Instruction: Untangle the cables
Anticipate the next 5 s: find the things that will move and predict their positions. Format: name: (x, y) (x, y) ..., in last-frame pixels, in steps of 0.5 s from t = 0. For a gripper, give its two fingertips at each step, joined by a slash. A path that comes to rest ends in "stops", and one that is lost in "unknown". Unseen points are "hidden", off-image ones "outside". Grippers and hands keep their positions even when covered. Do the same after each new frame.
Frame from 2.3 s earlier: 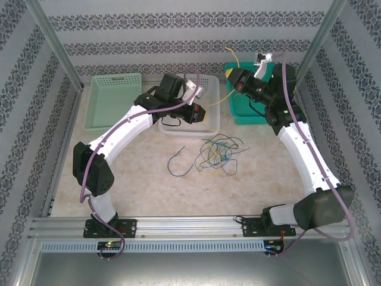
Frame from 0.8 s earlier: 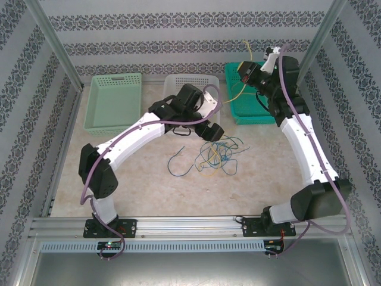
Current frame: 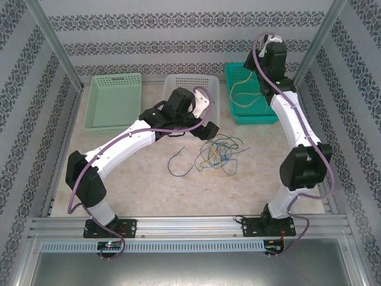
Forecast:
yellow cable: (243, 91) (250, 97) stops
yellow cable: (211, 162) (211, 162) (211, 162) (211, 162) (211, 162) (211, 162) (211, 162) (211, 162) (216, 157) (217, 151) (216, 146)
robot's left gripper: (200, 115)/(216, 129) (197, 116)/(214, 130) (197, 117)/(213, 130) (192, 117)/(210, 130) (178, 123)/(196, 131) (194, 154)/(204, 162) (203, 158)/(211, 165) (205, 161)/(208, 164) (208, 159)/(208, 159) (212, 147)/(212, 147) (210, 141)/(210, 141)
robot's right gripper: (254, 52)/(255, 52) (260, 59)/(261, 59) (243, 70)/(260, 78) (234, 88)/(252, 93) (223, 143)/(231, 143) (229, 158)/(237, 161) (236, 154)/(244, 158) (238, 154)/(246, 158) (240, 151)/(248, 155) (234, 146)/(242, 149) (222, 147)/(230, 150)

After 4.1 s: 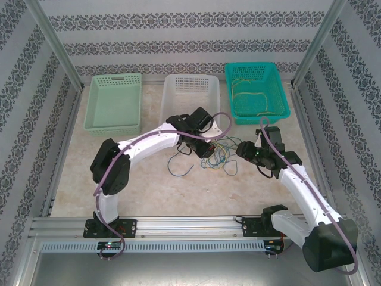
yellow cable: (218, 155) (217, 150) (215, 145) (215, 139) (217, 133) (215, 129) (209, 123) (205, 118) (210, 118) (212, 116) (208, 114)
robot's left gripper: (211, 154)/(211, 154) (211, 144)/(211, 144) (211, 138)/(211, 138) (213, 132)/(213, 132) (217, 129)/(217, 129) (214, 126)/(214, 126) (199, 105)/(199, 105) (200, 113)/(200, 113) (205, 112)/(205, 112) (207, 111)/(207, 111) (201, 104)/(201, 104)
robot's right gripper: (239, 150)/(246, 154) (232, 146)/(240, 150) (215, 152)/(223, 152) (213, 158)/(222, 156) (204, 154)/(214, 151) (211, 150)/(211, 150) (223, 157)/(230, 158) (226, 146)/(240, 145) (210, 144)/(224, 135) (212, 135)/(221, 129) (215, 135)/(217, 134)

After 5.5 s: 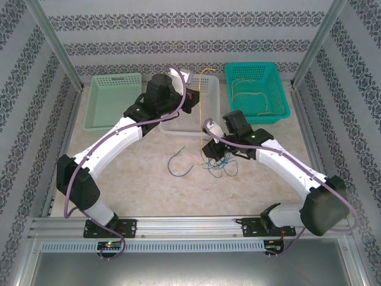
yellow cable: (202, 113) (215, 115) (248, 105) (249, 86) (251, 93) (254, 104) stops
robot's left gripper: (199, 93)/(199, 93) (193, 89)/(206, 93) (180, 86)/(200, 93) (171, 94)/(192, 100) (168, 96)/(189, 102) (168, 98)/(188, 103) (165, 105)/(186, 109) (156, 143)/(175, 142) (164, 157)/(176, 157) (168, 161)/(172, 162) (172, 159)/(172, 159)
robot's right gripper: (203, 151)/(203, 150) (215, 138)/(215, 138) (243, 89)/(243, 89) (251, 64)/(252, 64) (252, 74)/(252, 74) (248, 87)/(259, 88) (236, 105)/(252, 108) (226, 120)/(242, 121) (226, 117)/(244, 118) (234, 116)/(252, 118) (229, 118)/(246, 118)

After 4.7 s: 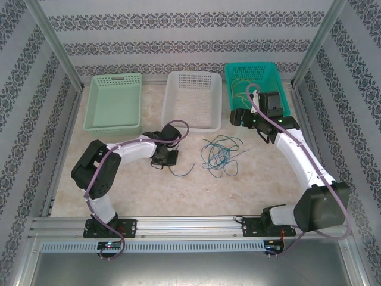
short blue cable: (179, 164) (179, 154) (180, 144) (180, 133) (181, 128) (180, 125) (183, 120) (181, 112) (153, 92) (127, 113) (119, 114)
robot's left gripper: (170, 163)/(170, 163) (175, 151)/(175, 151) (174, 139)/(174, 139) (173, 131)/(173, 131) (173, 125)/(173, 125) (173, 125)/(173, 125) (179, 117)/(179, 117) (183, 112)/(183, 112) (147, 86)/(147, 86) (124, 96)/(124, 96) (114, 100)/(114, 100)
robot's right gripper: (234, 116)/(253, 118) (213, 124)/(228, 120) (185, 146)/(195, 140) (183, 150)/(190, 146) (188, 147)/(190, 147) (202, 138)/(203, 138) (205, 134)/(205, 134) (203, 132)/(204, 133) (226, 117)/(237, 124) (222, 124)/(239, 130) (226, 133)/(243, 139)

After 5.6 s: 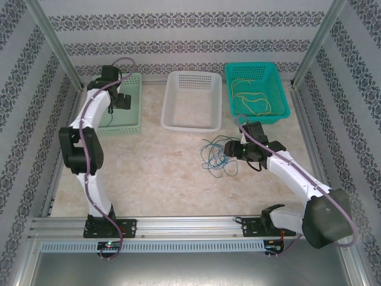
blue cable: (224, 154) (224, 154) (224, 154) (222, 151) (224, 153) (221, 151) (217, 149) stops
green cable: (221, 147) (221, 147) (221, 149) (221, 147) (222, 148) (219, 146) (215, 144) stops
robot's left gripper: (103, 103)/(124, 105) (152, 108)/(171, 115) (179, 132)/(193, 141) (197, 138)/(209, 147) (201, 143)/(211, 150) (193, 144)/(204, 151) (187, 138)/(201, 145) (197, 134)/(206, 142) (204, 132)/(212, 141) (207, 134)/(214, 142) (207, 138)/(213, 145)
robot's right gripper: (227, 150)/(239, 152) (220, 147)/(232, 149) (227, 152)/(227, 152) (226, 138)/(226, 138) (222, 146)/(223, 146) (221, 145)/(221, 145) (217, 142)/(217, 142) stops

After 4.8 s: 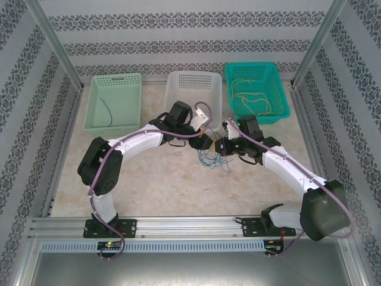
blue cable: (215, 151) (216, 151) (214, 151) (213, 150) (212, 150) (212, 149) (218, 148) (226, 144) (224, 122) (221, 102) (218, 88)
long blue cable: (214, 159) (215, 159) (214, 161) (213, 161) (212, 160) (212, 159) (215, 159) (220, 161) stops
green cable: (212, 146) (213, 146) (213, 150) (211, 150) (211, 149) (211, 148) (215, 150) (223, 150) (226, 149) stops
robot's left gripper: (207, 136)/(213, 144) (207, 142)/(211, 146) (203, 144)/(203, 144) (200, 142)/(200, 142) (202, 141)/(202, 141) (194, 138)/(194, 138) (183, 135)/(183, 135) (164, 137)/(164, 137) (190, 140)/(196, 145) (199, 132)/(207, 140) (216, 125)/(223, 133)
robot's right gripper: (215, 147)/(215, 147) (216, 145)/(216, 145) (220, 147)/(229, 147) (215, 148)/(227, 148) (209, 146)/(216, 145) (217, 139)/(218, 139) (230, 136)/(231, 136) (239, 129)/(241, 129) (238, 110)/(238, 110) (239, 90)/(240, 90) (239, 83)/(239, 83)

